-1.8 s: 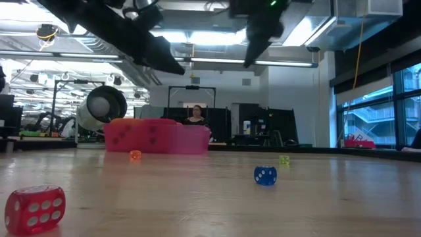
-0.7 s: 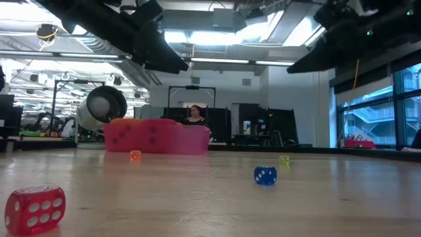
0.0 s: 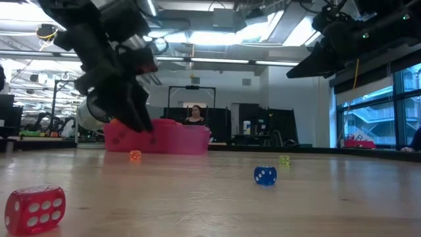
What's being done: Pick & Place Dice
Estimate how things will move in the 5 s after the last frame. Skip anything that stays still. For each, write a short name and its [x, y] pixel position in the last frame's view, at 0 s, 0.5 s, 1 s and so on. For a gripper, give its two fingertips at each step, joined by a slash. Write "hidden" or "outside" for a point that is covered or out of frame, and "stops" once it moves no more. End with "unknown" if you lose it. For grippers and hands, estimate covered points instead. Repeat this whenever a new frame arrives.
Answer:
robot's left gripper: [152, 129]/[144, 132] [145, 147]/[137, 150] [141, 159]/[132, 162] [142, 160]/[135, 162] [142, 160]/[137, 161] [146, 156]/[144, 156] [196, 111]/[196, 112] [194, 102]/[194, 102] [193, 117]/[194, 118] [191, 124]/[192, 127] [191, 123]/[192, 127]

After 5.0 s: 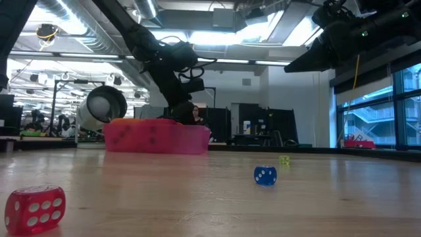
robot's left gripper: [191, 123]/[192, 127] [194, 101]/[195, 104] [176, 66]/[176, 67] [160, 76]/[159, 77] [160, 66]/[159, 67] stops
robot's right gripper: [284, 71]/[284, 71] [284, 69]/[284, 69] [283, 86]/[281, 88] [293, 136]/[287, 139] [288, 166]/[285, 162] [285, 166]/[282, 164] [283, 164]/[282, 163] [243, 115]/[245, 115] [195, 87]/[198, 87] [183, 114]/[184, 115] [185, 116]/[189, 116]

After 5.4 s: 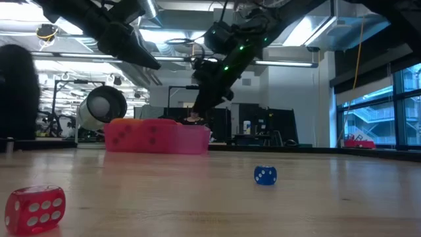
robot's left gripper: [159, 67]/[159, 68] [144, 77]/[139, 76] [48, 77]/[25, 64] outside outside outside outside [134, 125]/[130, 129] [184, 110]/[183, 113] [189, 103]/[189, 104] [195, 118]/[195, 120]
robot's right gripper: [193, 111]/[198, 112] [220, 92]/[224, 93] [239, 128]/[241, 128] [233, 129]/[236, 130] [233, 129]/[236, 129] [233, 129]/[236, 130] [229, 126]/[232, 128] [227, 126]/[229, 126] [252, 134]/[255, 129] [256, 127]/[260, 121] [237, 128]/[242, 125]

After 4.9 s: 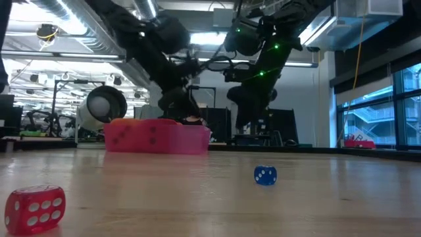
robot's left gripper: [196, 113]/[196, 115] [192, 126]/[192, 127] [190, 126]/[191, 129] [190, 117]/[191, 120] [172, 90]/[172, 91] [168, 96]/[168, 96] stops
robot's right gripper: [238, 127]/[243, 124] [236, 128]/[241, 125] [236, 128]/[241, 125] [235, 128]/[240, 126] [234, 126]/[234, 127] [291, 80]/[287, 87] outside outside outside outside outside

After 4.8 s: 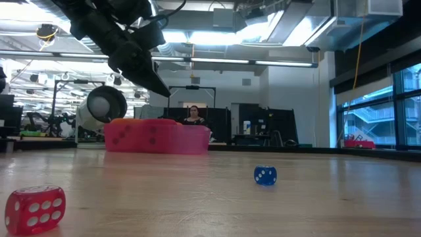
robot's left gripper: [169, 96]/[168, 96] [168, 96]/[168, 96] [168, 96]/[168, 96] [168, 96]/[167, 96] [165, 99]/[165, 99] [165, 99]/[165, 99] [165, 99]/[165, 99] [165, 99]/[165, 99] [162, 101]/[162, 101] stops
robot's right gripper: outside outside outside outside [254, 104]/[252, 99] [204, 76]/[206, 76] [185, 103]/[187, 103] [186, 120]/[189, 120] [189, 125]/[192, 125] [191, 129]/[195, 129] [192, 130]/[195, 130]

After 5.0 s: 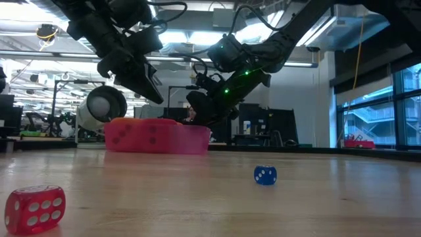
robot's left gripper: [161, 102]/[161, 102] [161, 102]/[161, 102] [161, 102]/[161, 102] [161, 102]/[161, 102] [161, 102]/[161, 102] [161, 102]/[161, 102] [161, 102]/[161, 101] [162, 94]/[162, 94] [167, 84]/[166, 83] stops
robot's right gripper: [192, 130]/[195, 130] [192, 130]/[195, 130] [190, 129]/[193, 129] [190, 129]/[193, 129] [188, 129]/[195, 129] [187, 112]/[193, 113] [192, 93]/[195, 94] [226, 74]/[227, 75] [267, 89]/[267, 89] [274, 105]/[275, 105] [264, 99]/[264, 99]

